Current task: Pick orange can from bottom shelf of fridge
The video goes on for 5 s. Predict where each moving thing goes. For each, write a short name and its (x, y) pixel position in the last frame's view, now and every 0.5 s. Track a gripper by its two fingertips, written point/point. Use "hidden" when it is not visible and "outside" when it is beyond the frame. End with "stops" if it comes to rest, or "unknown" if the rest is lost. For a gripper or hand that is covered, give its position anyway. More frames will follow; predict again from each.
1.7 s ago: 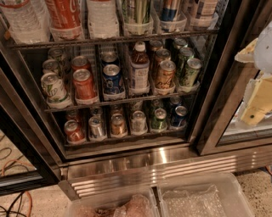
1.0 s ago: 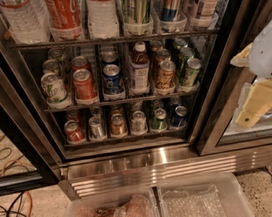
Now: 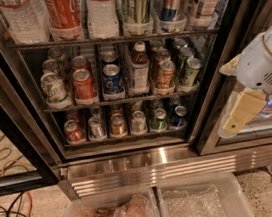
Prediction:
robot gripper: (222, 135)/(220, 70) (200, 157)/(195, 96) (179, 176)/(177, 121) (169, 183)/(170, 128) (156, 189)/(160, 137) (140, 196)/(148, 148) (124, 203)/(136, 158) (114, 209)/(134, 166) (113, 206)/(134, 163) (111, 204)/(135, 163) (102, 206)/(133, 165)

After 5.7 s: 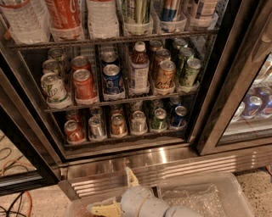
robot gripper: (88, 208)/(127, 168) (90, 200)/(131, 164) (88, 197)/(128, 161) (87, 189)/(128, 159) (86, 182)/(128, 157) (88, 174)/(131, 153) (95, 164)/(138, 148) (95, 163)/(138, 148) (94, 162)/(137, 146) (92, 161)/(135, 144) (92, 156)/(132, 141)

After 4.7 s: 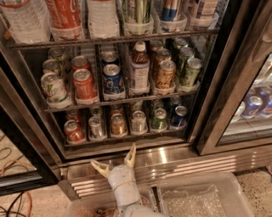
robot gripper: (91, 161)/(134, 144) (93, 154)/(131, 140) (96, 147)/(130, 137) (100, 143)/(130, 135) (105, 139)/(128, 133) (103, 137)/(127, 132) (102, 135)/(122, 130) (105, 132)/(125, 128) (105, 129)/(126, 125) (106, 126)/(126, 123) (106, 125)/(126, 121)

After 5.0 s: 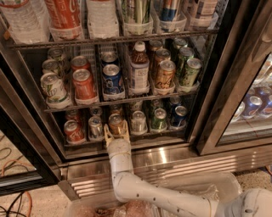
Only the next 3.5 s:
orange can: (116, 124) (116, 124) (117, 124) (118, 123) (119, 120) (124, 123) (128, 127) (129, 135)
orange can: (117, 114) (117, 114) (117, 114) (117, 115) (117, 117) (117, 121) (117, 124) (117, 124)
robot gripper: (106, 125)/(126, 121) (106, 125)/(125, 120) (108, 124)/(126, 121) (108, 124)/(127, 120) (109, 120)/(129, 115) (113, 124)/(135, 119) (117, 128)/(140, 123) (118, 136)/(140, 130)

